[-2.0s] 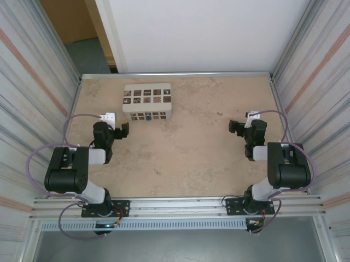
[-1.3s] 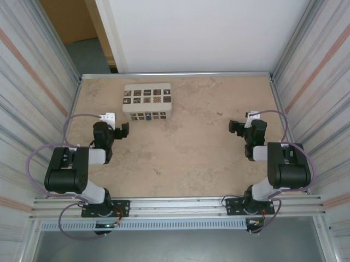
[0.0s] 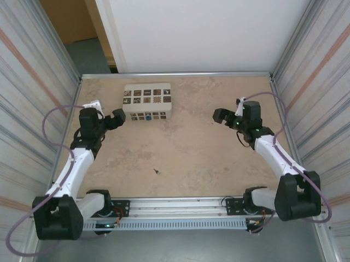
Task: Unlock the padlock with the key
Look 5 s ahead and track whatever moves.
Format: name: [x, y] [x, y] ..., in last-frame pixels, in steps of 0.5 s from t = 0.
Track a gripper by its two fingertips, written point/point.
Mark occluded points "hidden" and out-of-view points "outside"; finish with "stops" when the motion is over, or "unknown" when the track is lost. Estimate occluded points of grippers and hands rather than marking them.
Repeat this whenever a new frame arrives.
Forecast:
white box with picture tiles: [147, 102] [147, 102] [147, 102] [147, 102] [153, 101] [162, 109] [171, 117] [175, 120] stops
small blue padlock: [148, 117] [148, 117] [148, 117] [148, 117] [154, 117] [164, 125] [175, 133] [178, 137] [177, 137] stops
robot's left gripper: [103, 117]/[121, 112] [110, 116]/[124, 108] [116, 107]/[129, 99] [124, 107]/[135, 99] [130, 105]/[141, 99] [141, 112]/[154, 108] [151, 128]/[165, 126] [152, 132]/[167, 130] [153, 124]/[167, 122] [153, 121]/[167, 118] [142, 115]/[157, 113]
robot's right gripper: [216, 113]/[231, 118] [192, 111]/[207, 115] [176, 104]/[190, 109] [166, 100]/[178, 105] [164, 99]/[176, 104] [175, 105]/[187, 109] [183, 111]/[196, 115] [185, 117]/[198, 121] [186, 123]/[200, 126] [187, 126]/[202, 129] [193, 127]/[209, 127]

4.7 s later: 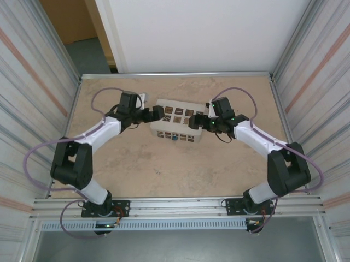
robot's left gripper: [149, 116]/[163, 113] [138, 123]/[153, 122] [128, 145]/[142, 141] [115, 158]/[131, 150] [112, 161]/[128, 152] [112, 161]/[128, 152] [112, 161]/[128, 152] [112, 161]/[128, 152] [112, 161]/[128, 152] [112, 160]/[128, 151] [102, 161]/[114, 147]
robot's right gripper: [191, 123]/[207, 126] [187, 138]/[203, 135] [170, 160]/[184, 153] [158, 173]/[168, 165] [156, 175]/[163, 168] [156, 174]/[161, 169] [157, 173]/[161, 169] [159, 171]/[161, 170] [162, 167]/[163, 166] [161, 163]/[162, 163] [165, 156]/[167, 155]

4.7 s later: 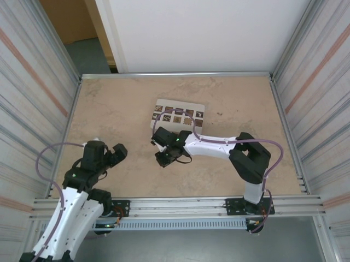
robot's left gripper: [107, 160]/[123, 150] [103, 159]/[113, 147] [106, 153]/[113, 145] [109, 151]/[115, 146] [111, 151]/[115, 148] [113, 149]/[115, 148] [121, 140]/[121, 140] [149, 128]/[149, 128] [166, 127]/[166, 127] [170, 130]/[171, 130] [171, 131]/[171, 131]
robot's right gripper: [161, 161]/[163, 160] [167, 157]/[169, 155] [171, 154]/[173, 152] [175, 153]/[177, 151] [175, 152]/[177, 151] [175, 152]/[177, 151] [177, 149]/[179, 148] [176, 132]/[179, 133] [182, 129]/[184, 134] [178, 134]/[179, 140] [176, 132]/[177, 137]

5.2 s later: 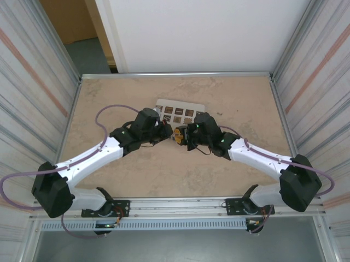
small metal key: [173, 135] [173, 135] [178, 129] [184, 124] [186, 119] [184, 117] [183, 117] [182, 119] [180, 120] [179, 121] [178, 122]
robot's left gripper: [172, 131]/[172, 131] [172, 131]/[172, 131] [173, 132]/[173, 132] [165, 132]/[176, 128] [152, 122]/[158, 120] [171, 117]/[173, 117] [177, 116]/[180, 116] [181, 115]/[182, 115] [178, 117]/[178, 117] stops
robot's right gripper: [175, 132]/[175, 136] [175, 132]/[175, 135] [175, 132]/[175, 133] [182, 126]/[182, 126] [189, 115]/[189, 115] [187, 115]/[187, 115] [186, 116]/[187, 116] [183, 117]/[183, 117] [187, 118]/[189, 116] [179, 124]/[181, 122] [178, 122]/[179, 122]

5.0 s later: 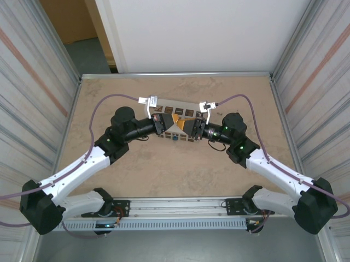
small metal key: [178, 122] [178, 123] [188, 124] [187, 123] [186, 123] [185, 123] [183, 126] [180, 128] stops
robot's left gripper: [178, 118]/[178, 118] [175, 118]/[179, 118] [152, 126]/[163, 126] [148, 147]/[161, 147] [152, 143]/[166, 143] [153, 142]/[166, 140] [156, 133]/[168, 130] [157, 131]/[168, 130] [158, 141]/[168, 142] [165, 138]/[172, 139] [170, 139]/[175, 140]
robot's right gripper: [178, 122]/[179, 122] [180, 124]/[180, 124] [191, 126]/[191, 126] [192, 125]/[192, 125] [188, 122]/[188, 122] [187, 124]/[187, 124] [184, 127]/[184, 127] [182, 130]/[182, 130] stops

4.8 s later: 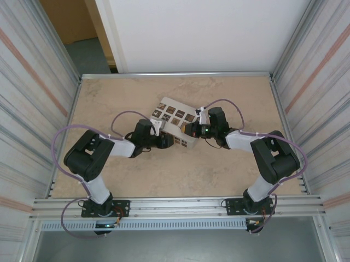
white box with picture tiles: [176, 122] [176, 122] [176, 122] [176, 123] [179, 123] [182, 122] [184, 123] [186, 123] stops
small metal key: [180, 128] [180, 128] [180, 128] [182, 129] [189, 141] [190, 156] [190, 152] [188, 146] [186, 142] [185, 140] [184, 139]
robot's left gripper: [169, 139]/[175, 140] [171, 140]/[175, 140] [172, 141]/[175, 140] [171, 142]/[174, 142] [173, 142]/[176, 141] [176, 140]/[178, 139] [179, 140]/[181, 138] stops
robot's right gripper: [182, 130]/[182, 130] [182, 130]/[182, 130] [182, 129]/[182, 129] [184, 129]/[184, 129] [191, 141]/[191, 141] [193, 157]/[193, 157] [192, 152]/[192, 152] [190, 148]/[190, 148] [188, 145]/[188, 144] [186, 142]/[186, 142] [186, 141]/[186, 141]

